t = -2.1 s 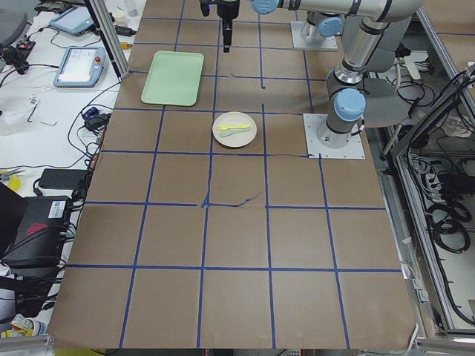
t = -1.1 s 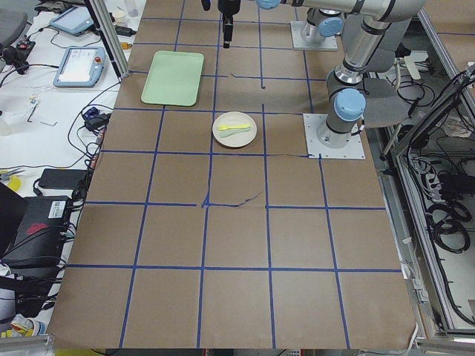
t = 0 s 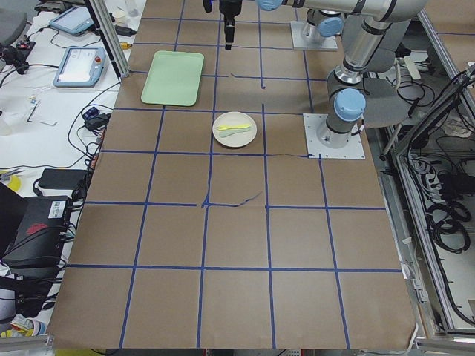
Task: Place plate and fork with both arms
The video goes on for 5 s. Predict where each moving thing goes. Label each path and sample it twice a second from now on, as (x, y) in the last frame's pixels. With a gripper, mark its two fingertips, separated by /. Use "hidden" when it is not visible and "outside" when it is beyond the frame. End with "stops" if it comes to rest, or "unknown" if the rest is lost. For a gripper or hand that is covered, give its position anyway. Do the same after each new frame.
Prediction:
cream round plate: (235, 129) (235, 129) (235, 129) (235, 129) (235, 129) (235, 129) (234, 128) (233, 127) (216, 109) (186, 78) (180, 76)
yellow fork: (234, 128) (234, 128) (234, 128) (234, 128) (234, 128) (234, 128) (233, 127) (233, 125) (216, 107) (186, 76) hidden
robot's left gripper: (228, 50)/(227, 36) (228, 50)/(227, 36) (227, 51)/(225, 36) (223, 74)/(221, 59) (226, 128)/(224, 112) (235, 151)/(234, 136) (238, 154)/(238, 143) (236, 148)/(236, 146) (212, 120)/(212, 119) (186, 93)/(186, 93) (177, 92)/(177, 91)

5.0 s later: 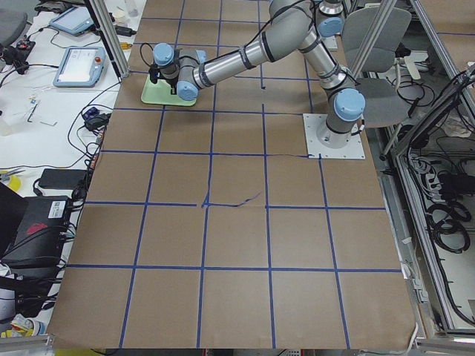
robot's left gripper: (177, 92)/(177, 91) (174, 95)/(175, 86) (191, 90)/(192, 74) (214, 72)/(213, 57) (224, 64)/(222, 49) stops
robot's right gripper: outside outside outside outside (209, 10)/outside (188, 48)/(189, 37) (182, 72)/(184, 62) (185, 77)/(186, 72) (186, 81)/(187, 76) (187, 81)/(188, 78) (186, 77)/(187, 74)

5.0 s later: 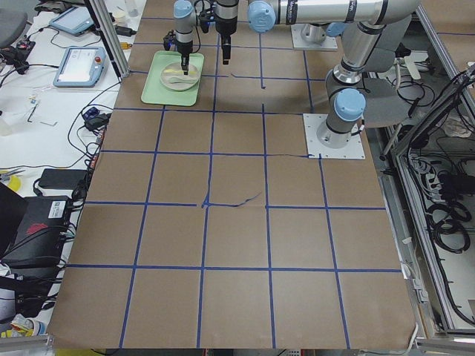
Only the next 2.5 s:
yellow fork: (180, 71) (182, 67) (184, 63) stops
robot's right gripper: (186, 77)/(187, 74) (186, 60)/(186, 57) (192, 62)/(191, 59) (194, 48)/(193, 38) (207, 16)/(207, 5) (224, 4)/outside

